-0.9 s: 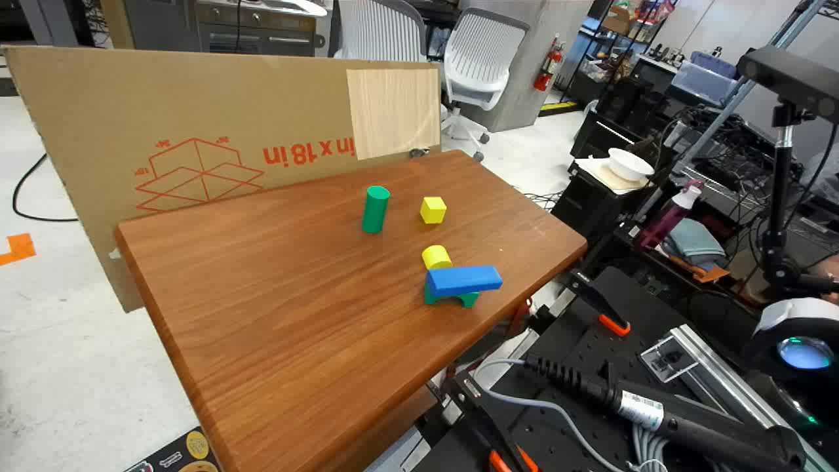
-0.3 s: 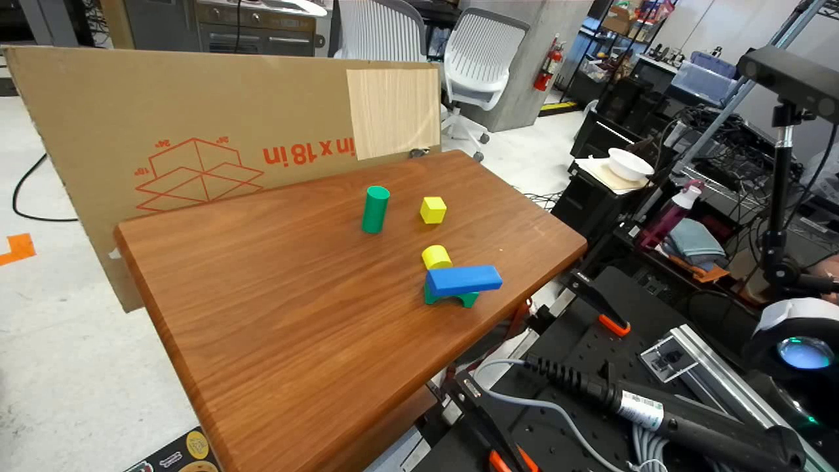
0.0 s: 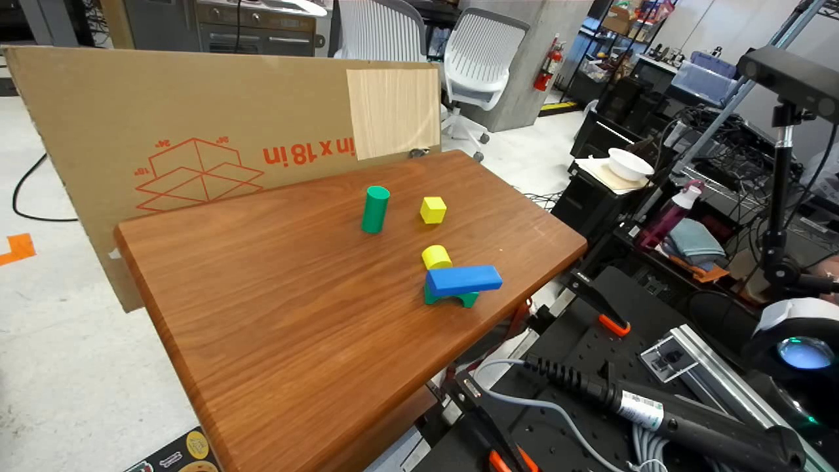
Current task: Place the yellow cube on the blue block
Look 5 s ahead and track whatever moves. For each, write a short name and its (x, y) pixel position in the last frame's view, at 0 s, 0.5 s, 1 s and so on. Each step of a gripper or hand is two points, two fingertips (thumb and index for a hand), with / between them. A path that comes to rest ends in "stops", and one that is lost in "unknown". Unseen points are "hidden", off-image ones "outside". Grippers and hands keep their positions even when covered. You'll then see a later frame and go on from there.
human hand: outside outside outside outside outside (819, 149)/(805, 168) (808, 138)/(783, 166) (785, 127)/(750, 162) (766, 132)/(734, 163) (768, 131)/(734, 164) outside
gripper: outside outside outside outside outside (562, 117)/(508, 114) (513, 188)/(462, 191) (482, 207)/(434, 212) (462, 206)/(416, 211) (450, 215)/(417, 220) (439, 209)/(423, 211)

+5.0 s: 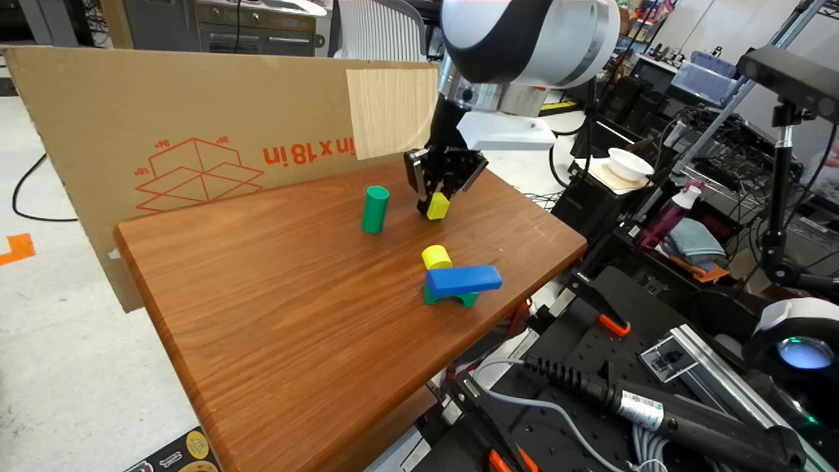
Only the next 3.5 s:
yellow cube: (437, 206) (449, 200) (473, 221) (499, 244) (515, 262) (504, 264) (496, 267) (488, 269)
gripper: (439, 209)/(423, 211) (448, 202)/(431, 206) (488, 233)/(471, 242) (506, 254)/(490, 265) (509, 255)/(494, 266) (500, 259)/(484, 269) (495, 264)/(478, 273) (491, 260)/(462, 278)

